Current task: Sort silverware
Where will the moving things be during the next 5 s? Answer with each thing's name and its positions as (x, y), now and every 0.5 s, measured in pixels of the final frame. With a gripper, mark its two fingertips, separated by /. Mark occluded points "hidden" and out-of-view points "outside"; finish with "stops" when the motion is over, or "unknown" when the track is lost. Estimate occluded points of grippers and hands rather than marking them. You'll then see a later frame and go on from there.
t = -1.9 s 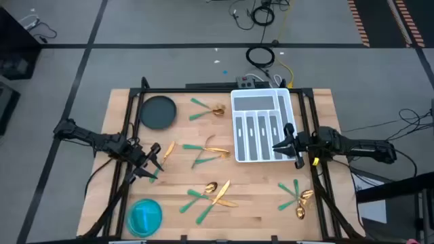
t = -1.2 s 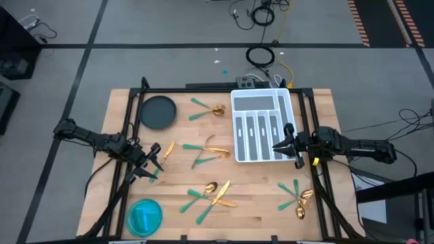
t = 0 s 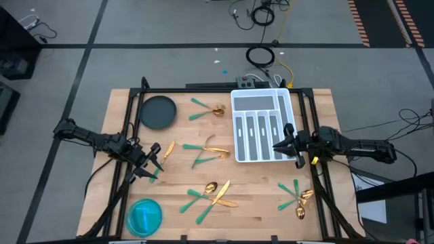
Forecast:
robot's left gripper: (164, 172)/(158, 180) (162, 176)/(156, 183) (143, 151)/(137, 160) (126, 148)/(119, 157) (129, 141)/(121, 149) (131, 137)/(123, 145) (137, 131)/(129, 139) (157, 111)/(158, 115) (151, 101)/(154, 105) (175, 101)/(180, 106) (195, 102)/(198, 105)
robot's right gripper: (274, 149)/(273, 147) (274, 146)/(273, 145) (277, 132)/(276, 131) (277, 130)/(277, 130) (277, 130)/(276, 130) (277, 131)/(276, 130) (276, 132)/(275, 131) (280, 129)/(279, 128) (281, 128)/(280, 126) (287, 120)/(287, 118) (277, 127)/(278, 125)

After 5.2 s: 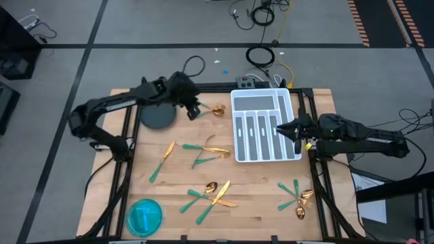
robot's left gripper: (199, 99)/(201, 103) (202, 104)/(205, 111) (207, 103)/(210, 110) (209, 104)/(212, 110) (210, 108)/(212, 112) (213, 106)/(213, 107) (211, 106)/(213, 109) (210, 104)/(212, 107) (210, 104)/(210, 105) (212, 100)/(212, 100) (204, 107)/(206, 110)

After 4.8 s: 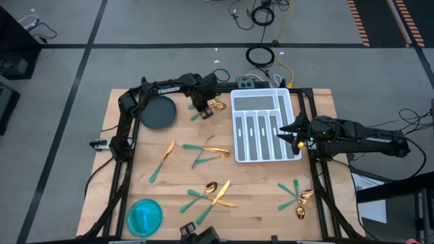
green-handled gold fork: (205, 110) (205, 110) (206, 109) (206, 108) (207, 108) (208, 102) (229, 93) (237, 84) (244, 84) (247, 89) (248, 97)
robot's left gripper: (202, 108)/(203, 110) (204, 105)/(207, 109) (199, 109)/(202, 114) (202, 109)/(203, 110) (204, 109)/(204, 109) (206, 104)/(206, 104) (228, 94)/(228, 94) (236, 85)/(236, 85) (244, 85)/(244, 86) (245, 92)/(245, 92) (243, 97)/(243, 97)
robot's right gripper: (277, 135)/(279, 130) (276, 135)/(279, 129) (276, 135)/(279, 129) (276, 135)/(279, 129) (277, 135)/(279, 130) (277, 135)/(279, 129) (276, 126)/(279, 120) (279, 122)/(281, 117) stops

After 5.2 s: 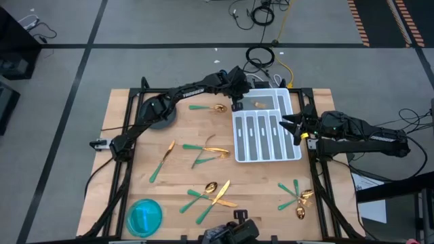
robot's left gripper: (243, 97)/(243, 97) (245, 90)/(245, 90) (203, 67)/(203, 68) (172, 70)/(172, 71) (170, 74)/(170, 74) (169, 73)/(169, 73) (168, 73)/(169, 73) (180, 79)/(181, 79) (207, 84)/(207, 84) (211, 97)/(212, 99) (210, 100)/(211, 104)
robot's right gripper: (279, 122)/(281, 117) (278, 127)/(281, 122) (255, 103)/(259, 97) (258, 101)/(259, 95) (251, 103)/(252, 97) (248, 101)/(248, 96) (249, 101)/(250, 97) (248, 107)/(248, 100) (270, 96)/(271, 86) (283, 96)/(286, 87) (283, 98)/(285, 89)

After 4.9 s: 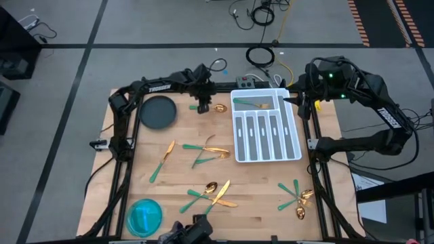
robot's left gripper: (211, 99)/(211, 103) (215, 101)/(215, 105) (213, 103)/(214, 107) (212, 99)/(212, 103) (194, 110)/(196, 114) (163, 135)/(167, 137) (164, 157)/(168, 159) (159, 166)/(162, 168) (161, 169)/(164, 171) stops

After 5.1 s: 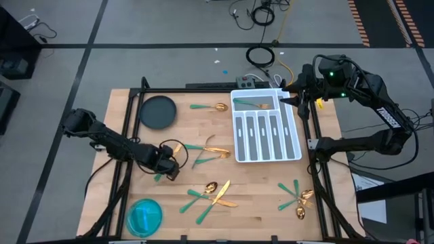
robot's left gripper: (166, 168)/(166, 168) (168, 167)/(169, 168) (166, 154)/(171, 156) (167, 156)/(173, 158) (166, 163)/(171, 165) (167, 164)/(171, 166) (169, 164)/(170, 164) (171, 162)/(171, 162) (168, 135)/(171, 136) (148, 139)/(150, 140) (154, 154)/(154, 154)
robot's right gripper: (279, 99)/(281, 90) (277, 101)/(278, 91) (265, 109)/(266, 97) (266, 109)/(265, 97) (265, 109)/(265, 97) (265, 109)/(266, 97) (265, 109)/(265, 98) (265, 109)/(265, 98) (249, 114)/(248, 103) (233, 138)/(229, 128) (233, 139)/(230, 129)

